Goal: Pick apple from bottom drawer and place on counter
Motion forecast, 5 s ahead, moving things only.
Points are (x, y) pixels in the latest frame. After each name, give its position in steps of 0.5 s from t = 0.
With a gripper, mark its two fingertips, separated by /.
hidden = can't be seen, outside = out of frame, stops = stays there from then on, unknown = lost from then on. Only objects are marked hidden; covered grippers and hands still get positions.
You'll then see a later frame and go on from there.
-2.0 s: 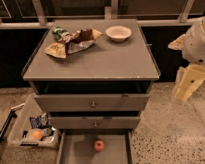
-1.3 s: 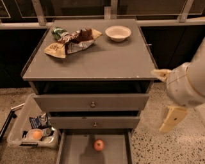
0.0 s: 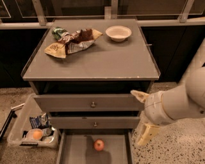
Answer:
robot gripper: (131, 92)/(138, 145) (127, 99)/(132, 148) (123, 107)/(126, 152) (122, 114)/(123, 155) (123, 116)/(122, 156) (122, 118)/(120, 156) (119, 122)/(117, 157) (117, 125)/(115, 158) (115, 127)/(112, 159) (112, 130)/(109, 161) (107, 134)/(103, 163)

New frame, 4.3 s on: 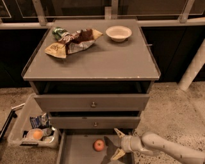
red apple: (99, 145) (99, 145) (99, 145) (99, 145) (99, 145) (99, 146) (98, 146) (98, 146) (99, 146) (103, 148) (107, 149)
robot gripper: (114, 128)/(111, 160) (109, 133)/(105, 162) (105, 135)/(101, 163) (103, 135)/(99, 162) (102, 135)/(97, 161) (102, 136)/(96, 159) (100, 140)/(96, 153) (100, 140)/(96, 153) (100, 140)/(96, 153) (104, 141)/(100, 155) (109, 141)/(105, 157)

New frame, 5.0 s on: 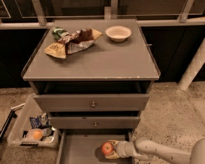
red apple: (107, 149) (111, 145) (115, 140) (117, 135) (119, 132) (119, 128) (116, 121) (116, 108) (116, 96) (117, 87) (116, 85)
robot gripper: (109, 141)/(105, 157) (112, 137)/(109, 154) (115, 131)/(113, 149) (117, 126)/(115, 144) (119, 123)/(118, 142) (118, 118)/(118, 139) (115, 109)/(115, 132) (115, 97)/(115, 120) (115, 84)/(116, 109) (115, 75)/(116, 100) (115, 72)/(115, 98)

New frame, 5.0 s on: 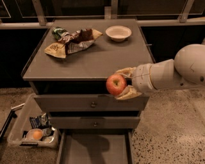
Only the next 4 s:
red apple: (116, 85) (120, 67) (124, 50) (121, 47) (119, 47) (117, 49) (115, 53) stops
robot gripper: (115, 72)/(115, 98) (120, 55)/(118, 80) (124, 38)/(120, 62) (123, 37)/(116, 58) (121, 38)/(113, 57) (120, 41)/(112, 59) (118, 45)/(111, 62) stops

